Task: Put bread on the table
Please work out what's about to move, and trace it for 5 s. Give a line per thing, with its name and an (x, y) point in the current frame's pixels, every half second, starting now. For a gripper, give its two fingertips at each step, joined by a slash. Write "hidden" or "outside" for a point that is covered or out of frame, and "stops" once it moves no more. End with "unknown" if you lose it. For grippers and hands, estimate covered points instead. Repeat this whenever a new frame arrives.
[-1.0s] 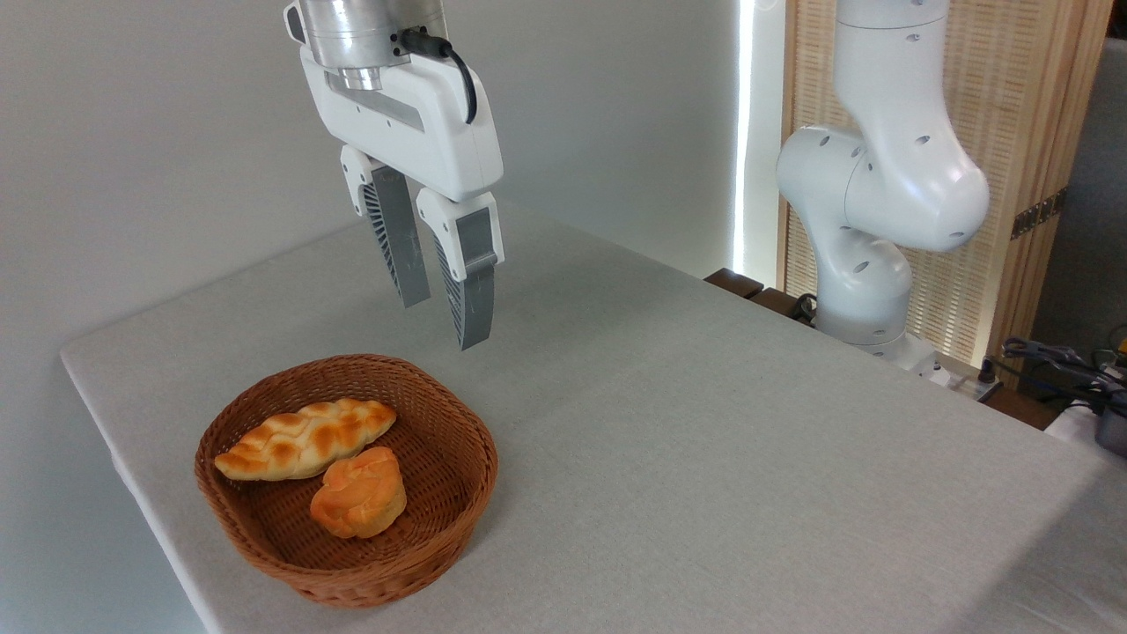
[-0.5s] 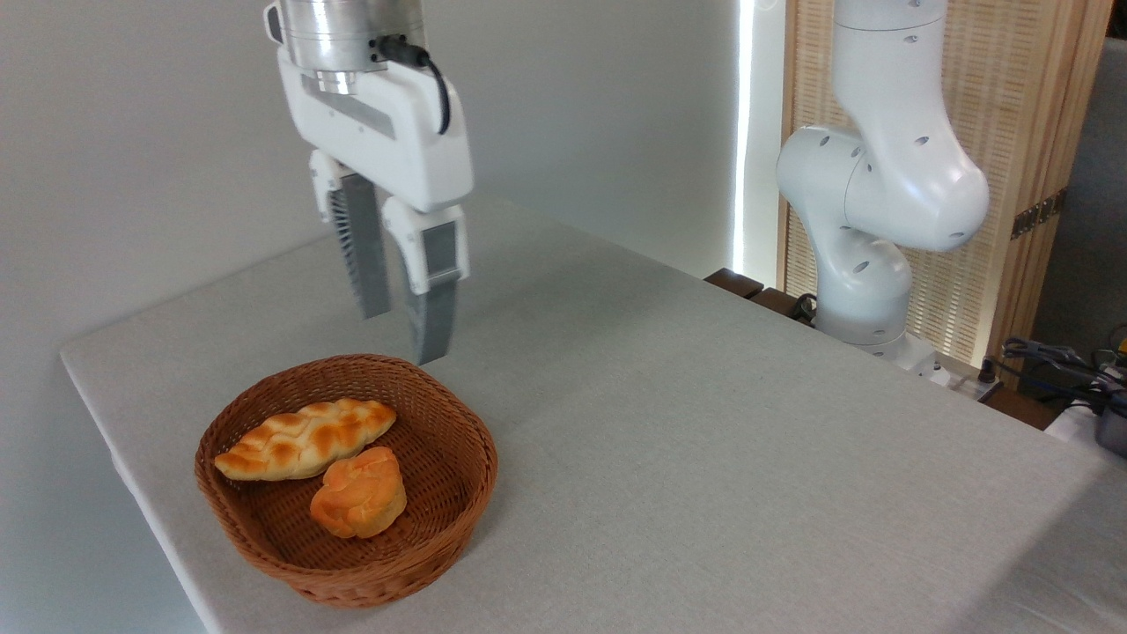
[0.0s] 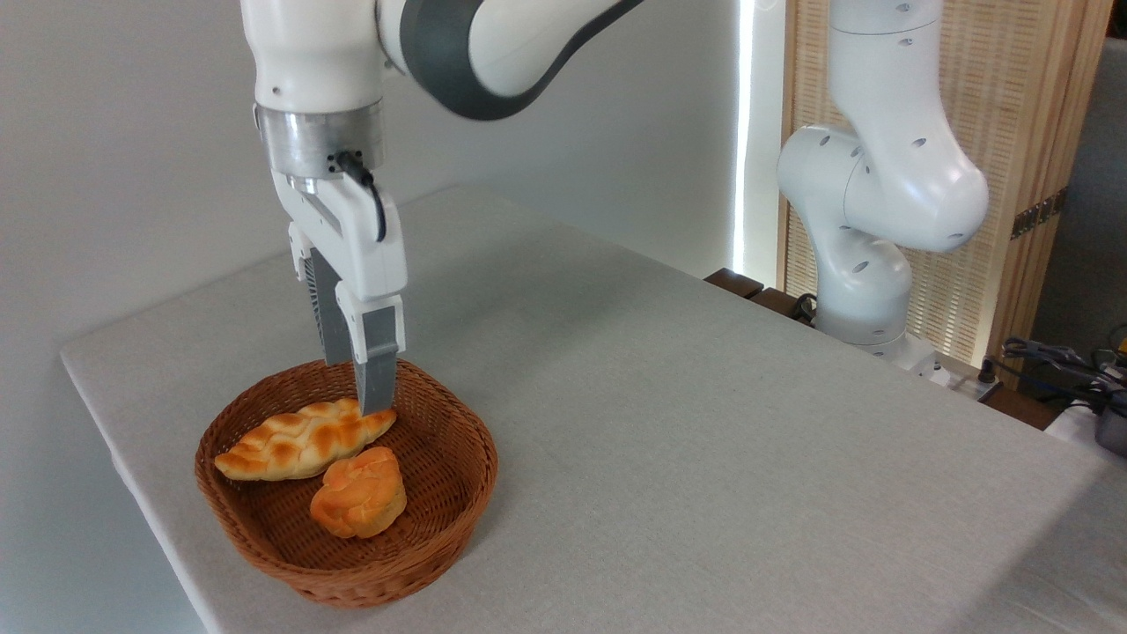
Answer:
long braided bread loaf: (305, 439) (305, 439) (304, 440) (296, 436) (299, 404) (437, 318) (506, 338) (517, 351) (519, 355) stops
robot gripper: (340, 363)/(377, 412) (305, 403)/(329, 454) (303, 420)/(326, 463) (296, 419)/(311, 449) (298, 383)/(309, 406) (433, 300)/(446, 320) (498, 323)/(516, 341) (477, 314)/(505, 338) (440, 291)/(478, 322) (402, 267)/(451, 306) (400, 273)/(455, 314)

